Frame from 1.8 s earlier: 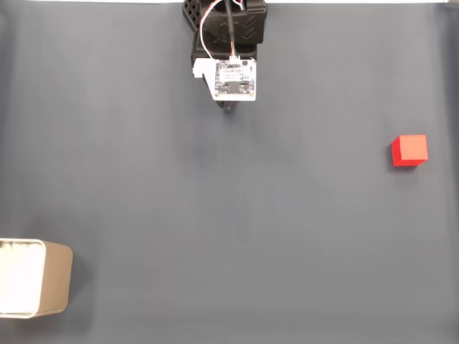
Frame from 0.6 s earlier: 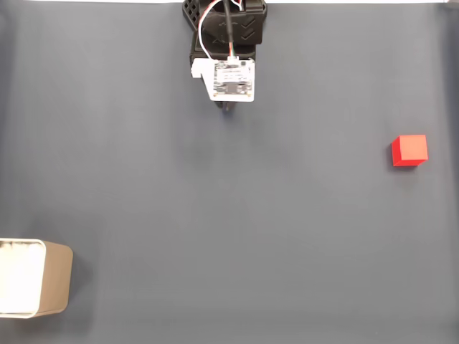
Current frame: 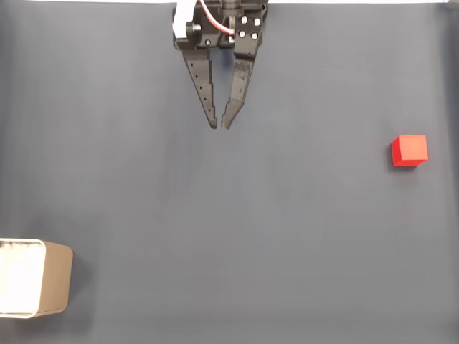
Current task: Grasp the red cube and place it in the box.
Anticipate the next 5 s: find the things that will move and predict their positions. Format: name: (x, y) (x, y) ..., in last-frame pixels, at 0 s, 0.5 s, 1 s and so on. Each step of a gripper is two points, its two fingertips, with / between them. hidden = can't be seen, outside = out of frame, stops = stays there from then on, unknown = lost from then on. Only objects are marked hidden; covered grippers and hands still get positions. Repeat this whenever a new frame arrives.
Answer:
black robot gripper: (214, 128)/(225, 128) (214, 124)/(225, 126) (221, 129)/(232, 131) (252, 133)/(262, 133) (299, 124)/(309, 120) (346, 108)/(355, 102) (384, 103)/(399, 87) (403, 110)/(424, 82) (405, 122)/(431, 85) (401, 130)/(428, 90) (400, 137)/(427, 98)

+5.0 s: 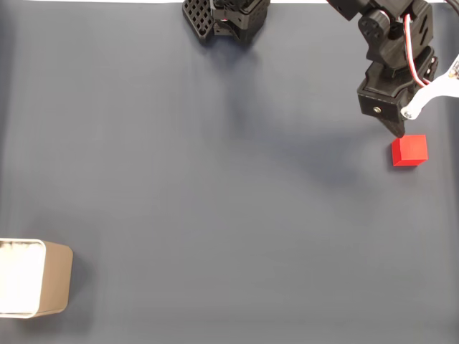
red cube: (410, 150) (410, 150) (410, 150) (410, 150) (410, 150) (411, 151) (416, 151) (419, 147) (423, 141) (426, 135) (426, 135)
black robot gripper: (400, 137)/(427, 98) (401, 145)/(426, 107) (398, 149)/(422, 112) (395, 153)/(420, 117) (394, 157)/(418, 121) (396, 160)/(418, 124) (403, 163)/(421, 126) (411, 160)/(426, 123) (419, 155)/(430, 119) (427, 150)/(435, 114) (422, 149)/(433, 116)

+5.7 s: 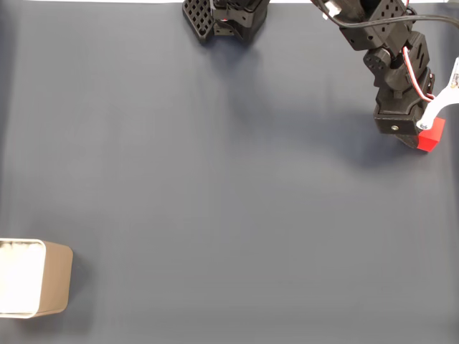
red cube: (426, 134) (431, 135) (427, 141) (396, 167) (365, 192) (324, 215) (274, 235) (208, 253) (157, 261) (106, 269) (69, 277)
black robot gripper: (415, 148)/(429, 119) (419, 150)/(432, 120) (411, 157)/(427, 123) (377, 180)/(401, 148) (343, 202)/(375, 173) (301, 222)/(341, 199) (250, 238)/(296, 226) (186, 252)/(232, 257) (136, 255)/(181, 267) (86, 258)/(131, 277) (52, 264)/(93, 286)

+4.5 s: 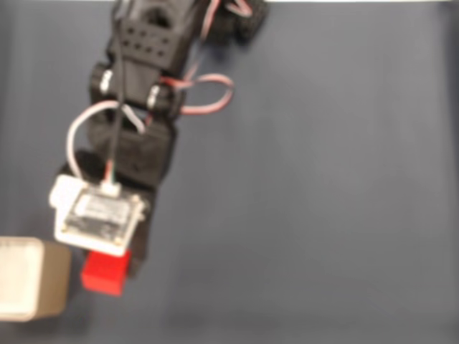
red cube: (106, 269) (69, 277) (35, 278) (6, 272) (4, 271) (2, 270) (0, 269) (4, 269) (56, 293) (69, 299) (69, 299)
beige box with white lining: (30, 278) (30, 278) (30, 278) (30, 278) (30, 278) (30, 278) (30, 278) (30, 278) (50, 286) (54, 288) (54, 288)
black robot gripper: (86, 258)/(131, 277) (52, 264)/(93, 286) (22, 267)/(57, 291) (0, 264)/(25, 287) (0, 262)/(20, 286) (0, 260)/(16, 285) (0, 258)/(11, 284) (0, 260)/(23, 283) (0, 261)/(73, 289) (0, 265)/(70, 295) (0, 269)/(43, 299)

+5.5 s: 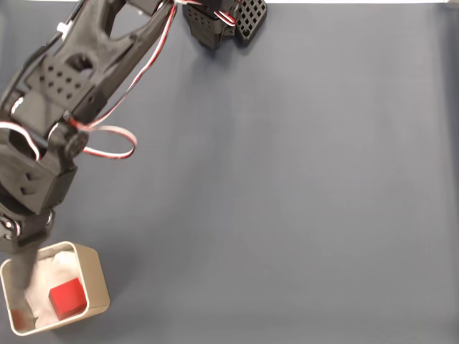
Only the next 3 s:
black robot gripper: (0, 272)/(16, 302) (112, 249)/(122, 254) (209, 172)/(218, 173) (229, 134)/(237, 135) (228, 118)/(234, 121) (224, 111)/(230, 114) (222, 106)/(228, 110)

